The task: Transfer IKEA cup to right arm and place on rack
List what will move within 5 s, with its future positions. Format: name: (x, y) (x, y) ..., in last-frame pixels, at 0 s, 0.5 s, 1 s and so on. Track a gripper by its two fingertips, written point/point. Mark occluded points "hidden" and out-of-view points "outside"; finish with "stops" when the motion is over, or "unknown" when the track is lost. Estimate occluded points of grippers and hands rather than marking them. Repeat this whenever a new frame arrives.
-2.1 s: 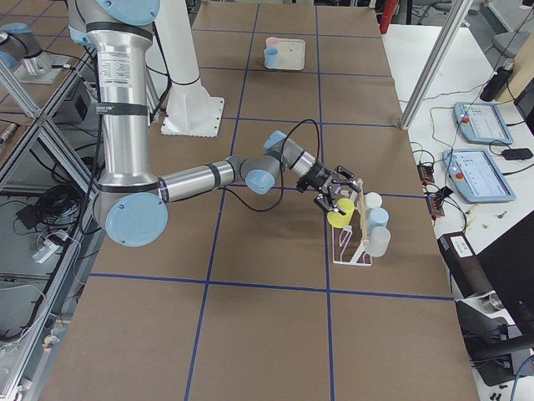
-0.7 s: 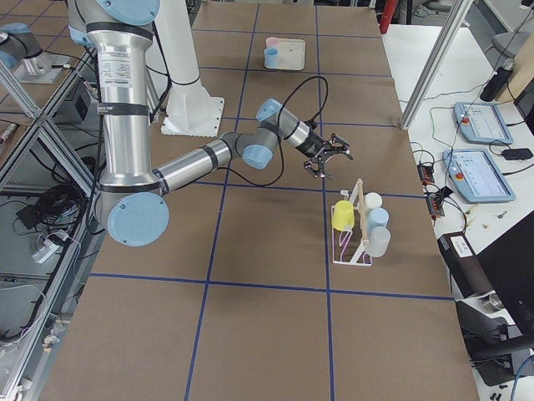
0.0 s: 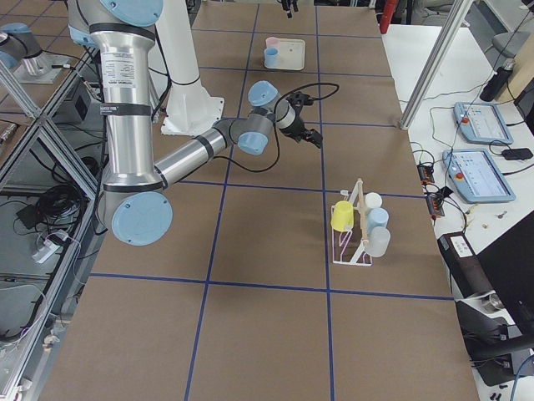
pink cup: (272, 45) (272, 45) (272, 45) (272, 45) (272, 45) (272, 45) (274, 44) (281, 38) (289, 32) (291, 31) (283, 41)
robot's left gripper: (296, 11)/(290, 17) (287, 27)/(282, 34) (281, 29)/(277, 36) (279, 32)/(275, 38) (277, 37)/(274, 41) (276, 39)/(275, 41) (276, 38)/(276, 38) (283, 27)/(283, 27) (293, 19)/(293, 19) (295, 26)/(295, 26) (285, 43)/(285, 43)
robot's right gripper: (302, 143)/(321, 147) (288, 131)/(307, 139) (287, 129)/(305, 137) (287, 129)/(305, 137) (287, 130)/(305, 138) (287, 130)/(305, 138) (286, 130)/(305, 138) (287, 117)/(305, 124) (276, 99)/(294, 106) (268, 83)/(286, 89) (263, 73)/(281, 79)

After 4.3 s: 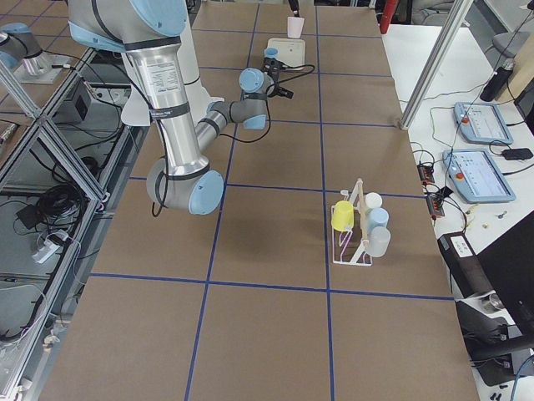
pink cup: (295, 28) (287, 37) (279, 46) (273, 53) (271, 58) (271, 61) (272, 63) (280, 72) (298, 96) (316, 120) (334, 145)
robot's left gripper: (297, 21)/(297, 21) (289, 36)/(289, 36) (281, 51)/(281, 51) (277, 56)/(277, 56) (274, 61)/(274, 60) (274, 61)/(274, 61) (275, 61)/(273, 58) (284, 56)/(282, 53) (295, 33)/(290, 36) (300, 6)/(292, 13) outside/(290, 6)
robot's right gripper: (270, 88)/(288, 94) (264, 76)/(282, 82) (261, 72)/(279, 77) (260, 70)/(278, 76) (260, 69)/(278, 75) (262, 68)/(277, 73) (264, 69)/(278, 73) (271, 77)/(284, 81) (290, 102)/(303, 105) (311, 133)/(325, 132) (329, 155)/(345, 148)

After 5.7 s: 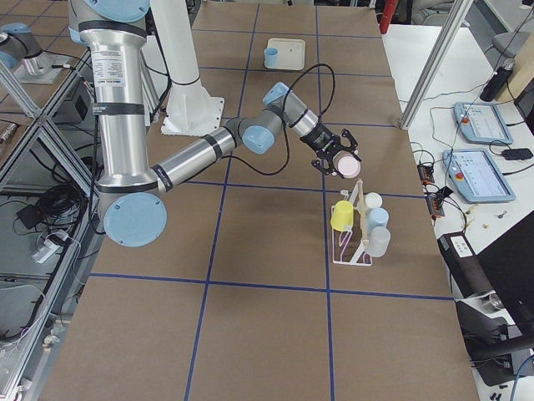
pink cup: (346, 165) (344, 172) (342, 179) (341, 184) (342, 186) (342, 187) (341, 188) (340, 191) (340, 195) stops
robot's right gripper: (344, 177)/(359, 163) (342, 182)/(356, 167) (338, 190)/(351, 176) (338, 193)/(351, 179) (340, 193)/(352, 179) (340, 194)/(352, 180) (339, 197)/(351, 183) (337, 198)/(349, 184) (335, 198)/(349, 181) (334, 181)/(350, 161) (323, 164)/(342, 148)

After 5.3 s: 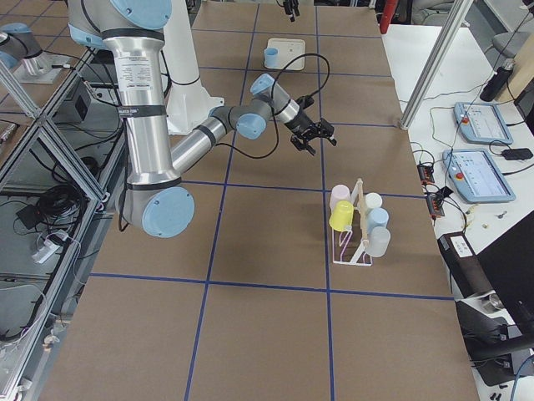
light blue cup: (270, 58) (270, 58) (271, 58) (272, 58) (275, 54) (277, 47) (279, 46) (281, 47) (281, 52) (280, 60) (280, 65)
robot's left gripper: (297, 17)/(292, 22) (286, 38)/(283, 43) (279, 46)/(276, 51) (277, 49)/(275, 53) (275, 48)/(275, 48) (279, 40)/(279, 40) (284, 41)/(283, 41) (285, 44)/(285, 44) (286, 51)/(286, 51) (283, 59)/(283, 59) (284, 63)/(284, 63)
robot's right gripper: (316, 154)/(335, 145) (305, 132)/(321, 134) (303, 128)/(318, 132) (302, 128)/(318, 132) (302, 128)/(317, 132) (299, 120)/(314, 124) (292, 112)/(307, 118) (282, 101)/(298, 108) (276, 83)/(293, 90) (275, 81)/(292, 88) (273, 80)/(290, 86)

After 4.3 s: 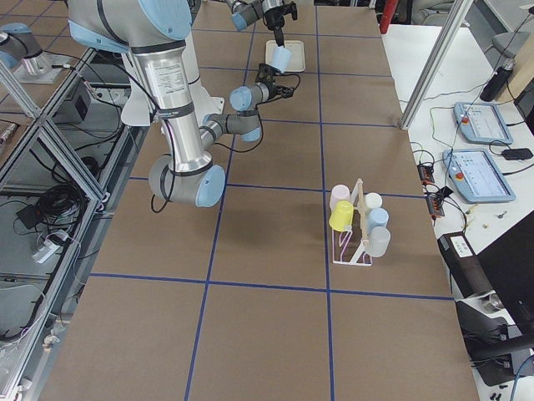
light blue cup: (279, 58) (280, 63) (281, 68) (281, 71) (280, 72) (280, 73) (280, 73) (282, 76) (291, 82) (303, 91) (310, 111)
robot's left gripper: (284, 57)/(284, 57) (283, 61)/(283, 61) (284, 66)/(284, 65) (284, 68)/(283, 68) (283, 70)/(283, 70) (282, 71)/(282, 71) (282, 71)/(282, 71) (288, 68)/(287, 64) (294, 51)/(290, 54) (302, 21)/(296, 29) (308, 0)/(300, 10)
robot's right gripper: (276, 81)/(292, 88) (274, 80)/(291, 87) (272, 78)/(289, 84) (271, 78)/(288, 83) (271, 78)/(288, 83) (272, 78)/(287, 83) (273, 78)/(286, 82) (273, 80)/(286, 83) (283, 88)/(296, 91) (292, 94)/(305, 92) (306, 114)/(322, 106)

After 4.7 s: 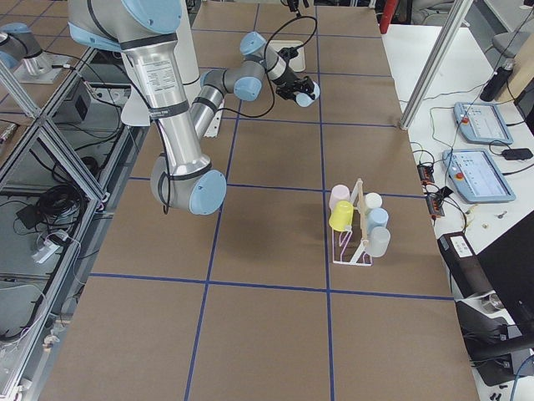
light blue cup: (308, 94) (312, 125) (315, 155) (322, 179) (333, 197) (343, 215) (345, 217) (347, 220) (349, 222) (347, 228) (345, 233)
robot's right gripper: (299, 102)/(313, 98) (309, 125)/(326, 116) (311, 161)/(330, 150) (313, 191)/(331, 179) (330, 209)/(344, 194) (341, 222)/(353, 206) (343, 226)/(356, 211) (344, 230)/(357, 214) (348, 230)/(359, 215) (344, 231)/(360, 210) (350, 226)/(367, 205)

